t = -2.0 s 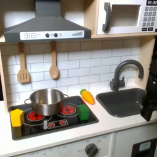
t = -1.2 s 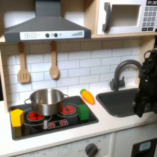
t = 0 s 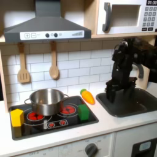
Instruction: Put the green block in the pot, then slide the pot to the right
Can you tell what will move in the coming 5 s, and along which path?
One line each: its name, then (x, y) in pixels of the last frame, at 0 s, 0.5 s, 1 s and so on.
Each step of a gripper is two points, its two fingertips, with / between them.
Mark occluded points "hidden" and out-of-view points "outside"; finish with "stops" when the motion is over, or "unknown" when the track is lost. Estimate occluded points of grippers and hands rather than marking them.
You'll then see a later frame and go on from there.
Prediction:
gripper: (111, 102)/(125, 98) (99, 99)/(111, 95) (88, 98)/(101, 94) (84, 100)/(96, 97) (83, 103)/(95, 100) (81, 104)/(93, 102) (79, 108)/(91, 105) (78, 113)/(91, 110) (78, 116)/(90, 113) (78, 119)/(90, 116) (81, 119)/(87, 118)

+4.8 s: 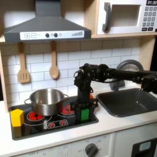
green block: (84, 113) (85, 113) (85, 102) (79, 90) (71, 84) (64, 83) (59, 83) (55, 84) (53, 84) (51, 97) (50, 102)
gripper: (80, 119)/(88, 117) (81, 119)/(88, 118) (81, 108)/(88, 106) (74, 96)/(81, 95) (66, 90)/(72, 88) (59, 88)/(65, 86) (54, 88)/(60, 86) (50, 88)/(56, 86) (48, 88)/(54, 87) (45, 91)/(56, 88) (44, 92)/(56, 89)

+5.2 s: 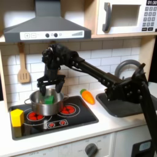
green block: (49, 102) (49, 102) (49, 102) (49, 102) (53, 102) (60, 102) (65, 102) (71, 102) (73, 102) (75, 102) (76, 102)
steel pot: (47, 102) (47, 102) (47, 102) (47, 102) (50, 102) (57, 103) (62, 102) (67, 102) (70, 102) (72, 102) (73, 103)
gripper: (44, 94)/(56, 91) (44, 98)/(56, 95) (45, 100)/(57, 97) (45, 102)/(57, 99) (50, 105)/(62, 102) (56, 103)/(68, 100) (62, 102)/(74, 99) (67, 102)/(79, 99) (71, 101)/(83, 99) (73, 100)/(85, 98) (75, 93)/(88, 91)

